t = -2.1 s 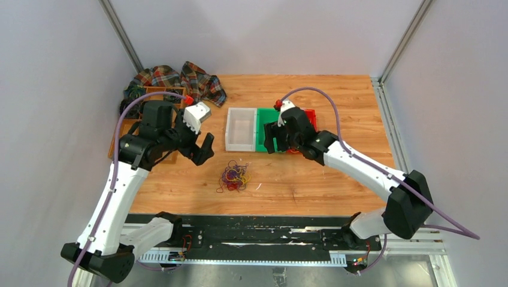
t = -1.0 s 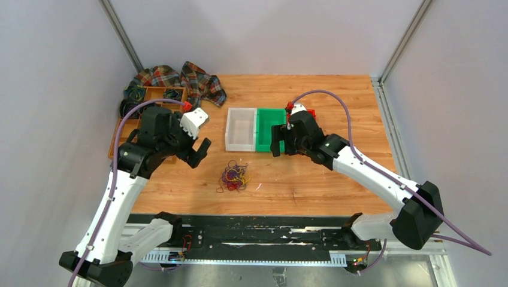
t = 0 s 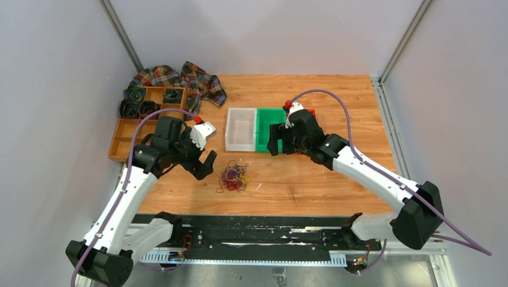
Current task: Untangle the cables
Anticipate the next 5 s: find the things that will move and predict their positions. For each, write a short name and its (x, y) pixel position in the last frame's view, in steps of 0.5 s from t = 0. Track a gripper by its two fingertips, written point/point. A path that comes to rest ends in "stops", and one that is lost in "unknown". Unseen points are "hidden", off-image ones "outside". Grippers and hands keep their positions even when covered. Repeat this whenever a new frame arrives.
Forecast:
yellow cable: (237, 178) (237, 178) (237, 178) (237, 178) (236, 173) (235, 168) (234, 170) (231, 169) (230, 166) stops
robot's left gripper: (197, 154)/(213, 170) (200, 155)/(215, 172) (216, 157)/(227, 171) (230, 166)/(233, 170) (232, 157)/(232, 157) (230, 145)/(230, 145) (228, 146)/(228, 146) (226, 143)/(226, 143) (222, 133)/(222, 133) (220, 127)/(220, 127) (217, 125)/(217, 125)
robot's right gripper: (268, 146)/(287, 142) (263, 143)/(283, 138) (270, 151)/(286, 147) (272, 154)/(285, 151) (269, 153)/(283, 149) (244, 157)/(260, 147) (230, 150)/(246, 140) (230, 148)/(246, 139) (234, 156)/(250, 143) (221, 150)/(235, 139) (221, 154)/(236, 142)

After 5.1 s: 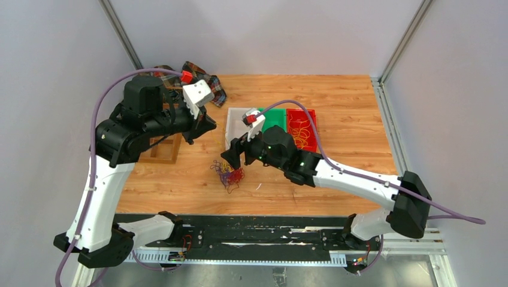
yellow cable: (227, 166) (228, 166) (229, 166) (228, 160) (224, 139) (210, 100) (168, 80) (140, 65) (208, 91) (201, 109) (209, 97)
robot's left gripper: (217, 125)/(217, 125) (217, 129)/(217, 129) (218, 130)/(218, 130) (219, 130)/(219, 130) (219, 110)/(219, 110) (208, 86)/(208, 86) (179, 51)/(179, 51) (118, 6)/(118, 6) (192, 63)/(192, 63) (197, 75)/(197, 75) (198, 77)/(198, 77)
robot's right gripper: (222, 154)/(237, 142) (221, 152)/(236, 141) (227, 149)/(241, 139) (222, 148)/(236, 140) (221, 152)/(234, 147) (227, 160)/(239, 155) (230, 164)/(243, 160) (234, 169)/(250, 164) (238, 136)/(256, 124) (240, 137)/(257, 120) (216, 132)/(229, 114)

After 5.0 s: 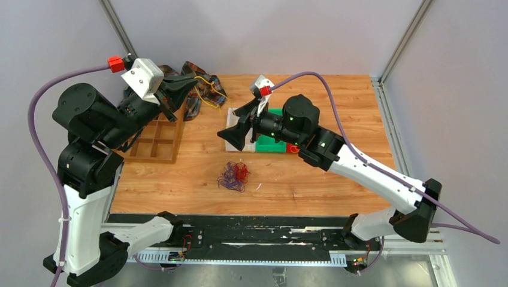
yellow cable: (210, 95) (206, 109) (242, 117) (278, 125) (302, 132) stops
robot's left gripper: (198, 77)/(198, 77) (198, 78)/(198, 78) (187, 79)/(209, 100) (193, 108)/(213, 130) (196, 123)/(214, 145) (197, 126)/(214, 149) (199, 127)/(215, 150) (201, 132)/(215, 155) (209, 139)/(220, 161) (219, 151)/(225, 167) (229, 156)/(230, 171)
robot's right gripper: (218, 133)/(231, 113) (208, 118)/(212, 113) (238, 104)/(239, 104) (299, 94)/(299, 94) (313, 104)/(314, 104) (314, 118)/(314, 118) (310, 123)/(311, 123) (304, 122)/(305, 122) (302, 110)/(311, 110) (303, 123)/(311, 124) (296, 146)/(301, 146)

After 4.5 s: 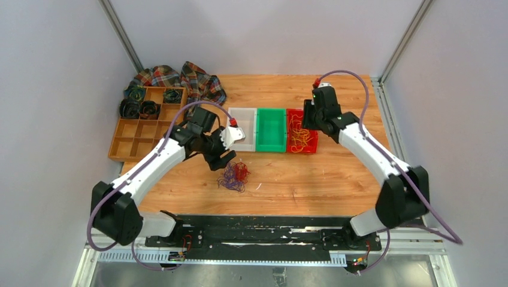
red cable: (241, 171) (241, 171) (241, 171) (241, 170) (239, 167) (238, 167) (236, 165) (234, 169) (228, 175) (231, 180) (233, 181)
purple cable: (231, 177) (231, 177) (231, 176) (228, 171) (223, 164) (224, 164) (225, 162) (222, 155) (218, 142) (223, 128) (195, 105)
purple cable: (233, 179) (233, 179) (233, 179) (230, 176) (225, 169) (225, 171) (227, 170) (226, 171) (228, 182) (250, 184) (220, 166)
robot's left gripper: (220, 152)/(226, 167) (229, 156)/(230, 171) (231, 162)/(231, 163) (223, 154)/(223, 154) (216, 143)/(216, 143) (216, 142)/(216, 142) (215, 139)/(215, 139) (213, 130)/(213, 130) (204, 109)/(204, 109) (188, 87)/(188, 87) (162, 44)/(162, 44)
robot's right gripper: (302, 123)/(310, 123) (295, 147)/(300, 148) (293, 153)/(296, 154) (259, 155)/(272, 151) (227, 152)/(241, 142) (221, 148)/(234, 137) (220, 141)/(235, 132) (220, 152)/(234, 146) (229, 166)/(242, 161) (244, 170)/(257, 166) (246, 169)/(260, 165)

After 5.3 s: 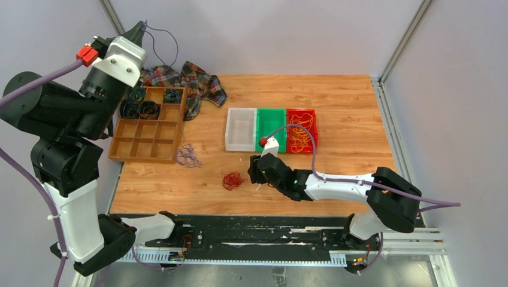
purple cable: (172, 87) (171, 91) (188, 90) (195, 89) (193, 84) (159, 43) (178, 83) (198, 84) (218, 86) (241, 96) (261, 79)
purple cable: (187, 157) (182, 170) (216, 164) (230, 161) (227, 160) (238, 170) (243, 172) (255, 172) (270, 175) (281, 180) (286, 180)
robot's left gripper: (146, 23)/(146, 23) (147, 30)/(147, 30) (158, 37)/(158, 37) (164, 34)/(164, 34) (161, 28)/(161, 28) outside outside (191, 31)/(191, 31) (202, 32)/(202, 32) (231, 37)/(231, 37) (261, 41)/(261, 41)
robot's right gripper: (248, 170)/(259, 167) (205, 155)/(219, 139) (210, 142)/(219, 132) (221, 142)/(224, 140) (219, 146)/(222, 143) (233, 168)/(239, 165) (232, 163)/(244, 158) (235, 145)/(248, 138) (265, 155)/(273, 151) (281, 162)/(290, 160) (289, 162)/(298, 160)

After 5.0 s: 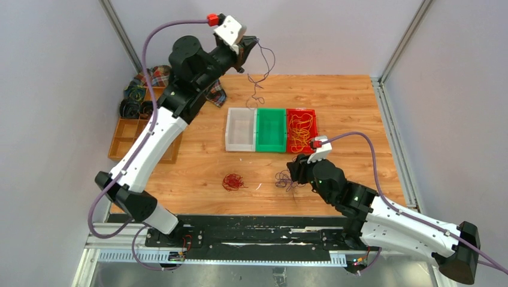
purple cable: (260, 78) (276, 88) (281, 79) (280, 106) (277, 126) (273, 132) (272, 134) (271, 136) (271, 138) stops
purple cable: (286, 180) (288, 181) (289, 181) (291, 181) (293, 182) (294, 183) (296, 184) stops
robot's left gripper: (257, 39)/(257, 39) (276, 47)/(276, 47) (280, 34)/(280, 34) (278, 71)/(278, 71) (273, 95)/(273, 95) (273, 98)/(273, 98) (274, 115)/(274, 115) (268, 106)/(274, 123) (262, 110)/(265, 132) (265, 145)/(266, 158) (268, 150)/(269, 159)
robot's right gripper: (288, 162)/(297, 160) (294, 163)/(302, 162) (295, 164)/(304, 162) (298, 164)/(307, 163) stops

